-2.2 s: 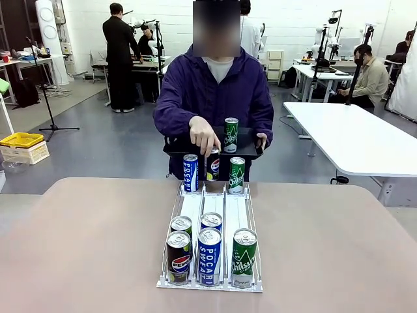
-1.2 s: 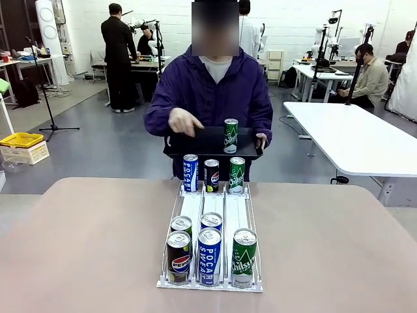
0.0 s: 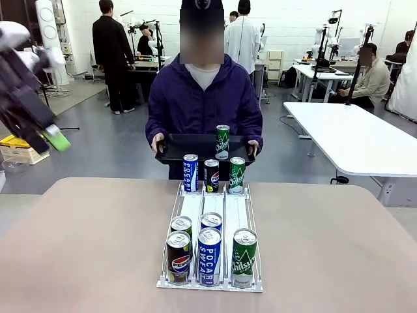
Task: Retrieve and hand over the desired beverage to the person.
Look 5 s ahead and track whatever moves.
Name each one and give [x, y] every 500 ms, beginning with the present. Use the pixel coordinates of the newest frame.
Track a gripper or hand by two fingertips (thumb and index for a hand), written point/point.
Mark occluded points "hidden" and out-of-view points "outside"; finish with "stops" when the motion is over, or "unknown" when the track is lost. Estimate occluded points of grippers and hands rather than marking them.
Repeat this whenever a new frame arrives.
green Chilsung cider can: [222, 142] [225, 137] [228, 132] [231, 127] [232, 126] [234, 126] stops
black serving tray: [205, 149] [208, 145] [211, 141] [215, 136] [216, 136] [217, 136] stops
human hand on the left: [162, 138]/[156, 153] [164, 133]/[159, 148] [168, 129]/[162, 144] [171, 126]/[164, 140] [172, 124]/[165, 138] outside outside outside outside outside outside
human hand on the right: [249, 142]/[255, 156] [251, 136]/[257, 150] [255, 132]/[261, 146] [259, 128]/[265, 142] [260, 127]/[266, 140] stops
robot's left gripper: [66, 151]/[49, 155] [122, 202]/[85, 197] [135, 208]/[98, 202] [133, 206]/[96, 199] [144, 216]/[106, 209] [177, 236]/[136, 232] [187, 243]/[149, 237] [192, 242]/[153, 239] stops

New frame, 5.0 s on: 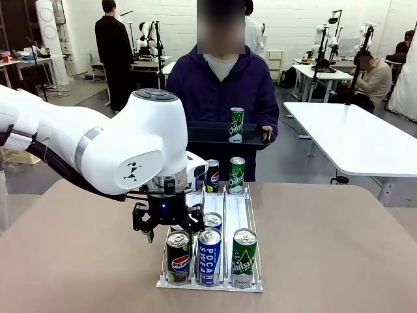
black Pepsi can: [179, 258] [178, 258] [179, 258] [178, 257] [177, 257] [170, 226] [172, 140] [177, 132] stops
black Pepsi can: [181, 241] [181, 241] [181, 241] [181, 241] [181, 241] [179, 256] stops
green Chilsung cider can: [237, 125] [237, 125] [237, 125] [237, 125] [238, 125] [239, 124] [242, 122] [237, 121] [237, 137] [237, 150] [234, 154]
black serving tray: [220, 135] [220, 136] [220, 136] [221, 135] [221, 135] [221, 133] [222, 131] [218, 130] [213, 147] [210, 158] [207, 162]
human hand on the left: outside outside outside outside outside outside outside [166, 115]/[161, 128] [157, 129]/[149, 142] [151, 140]/[140, 151] [144, 145]/[134, 156]
human hand on the right: [263, 127]/[269, 140] [263, 127]/[270, 140] [263, 127]/[270, 140] [264, 127]/[271, 140] [265, 127]/[272, 140] [268, 124]/[274, 139] [273, 123]/[278, 139] [270, 120]/[277, 136] [273, 136]/[282, 151] [273, 146]/[283, 160] [271, 149]/[281, 163]
robot's left gripper: [191, 241]/[154, 240] [191, 241]/[154, 240] [188, 247]/[160, 246] [183, 247]/[174, 247] [185, 247]/[171, 247] [181, 224]/[155, 219] [186, 129]/[159, 128] [189, 122]/[165, 122] stops

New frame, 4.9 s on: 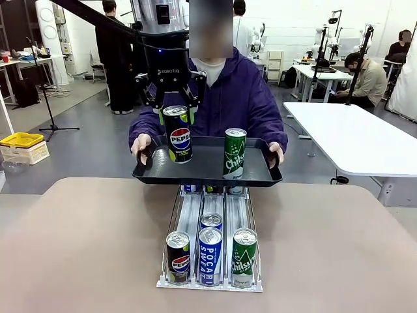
black Pepsi can: [178, 134] [180, 134] [179, 128] [173, 141] [175, 149] [175, 149] [176, 146] [178, 139] [180, 125] [192, 119] [218, 118]
green Chilsung cider can: [234, 154] [233, 155] [233, 153] [234, 151] [233, 147] [234, 147] [234, 145] [234, 139] [230, 124] [236, 117] [260, 114]
black serving tray: [207, 162] [206, 163] [206, 162] [207, 161] [207, 159] [207, 158] [208, 156] [208, 149] [208, 134] [215, 128] [235, 127]
human hand on the left: [145, 145]/[135, 155] [142, 147]/[132, 159] [142, 147]/[132, 158] [143, 145]/[132, 157] [144, 144]/[134, 156] [145, 143]/[134, 156] [145, 141]/[136, 154] [148, 133]/[140, 147] [154, 119]/[146, 134] [165, 115]/[161, 129] [186, 118]/[188, 132]
human hand on the right: [271, 149]/[281, 162] [269, 149]/[280, 164] [269, 148]/[280, 162] [270, 147]/[281, 161] [270, 145]/[281, 158] [269, 145]/[281, 158] [269, 143]/[281, 157] [267, 137]/[279, 151] [260, 124]/[271, 138] [260, 118]/[271, 131] [271, 114]/[281, 125]
robot's left gripper: [191, 123]/[167, 124] [192, 124]/[169, 124] [189, 119]/[169, 119] [184, 132]/[164, 133] [185, 140]/[166, 140] [188, 141]/[166, 140] [193, 136]/[160, 136] [192, 134]/[160, 134] [182, 103]/[146, 101] [165, 120]/[128, 116] [162, 127]/[125, 123]

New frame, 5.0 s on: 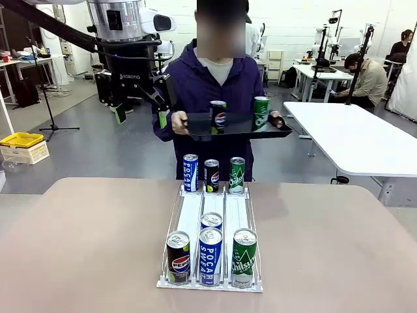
black Pepsi can: [218, 118] [268, 118] [308, 120] [334, 125] [357, 131] [371, 141] [376, 142] stops
green Chilsung cider can: [260, 114] [299, 111] [319, 110] [332, 114] [346, 118] [360, 127] [365, 129] stops
black serving tray: [235, 127] [273, 123] [294, 123] [317, 129] [339, 135] [352, 143] [356, 145] stops
human hand on the left: [186, 118]/[188, 132] [236, 122]/[242, 135] [285, 128]/[289, 136] [323, 137]/[324, 143] [357, 146]/[356, 152] [375, 158]/[371, 163] [375, 158]/[372, 163] [371, 157]/[369, 163] stops
human hand on the right: [271, 114]/[281, 125] [287, 106]/[295, 112] [295, 105]/[304, 108] [306, 113]/[309, 113] [318, 120]/[315, 117] [332, 127]/[329, 123] [337, 128]/[334, 125] stops
robot's left gripper: [162, 127]/[125, 123] [163, 127]/[126, 122] [163, 127]/[126, 122] [163, 107]/[128, 113] [55, 34]/[36, 70] outside outside stops

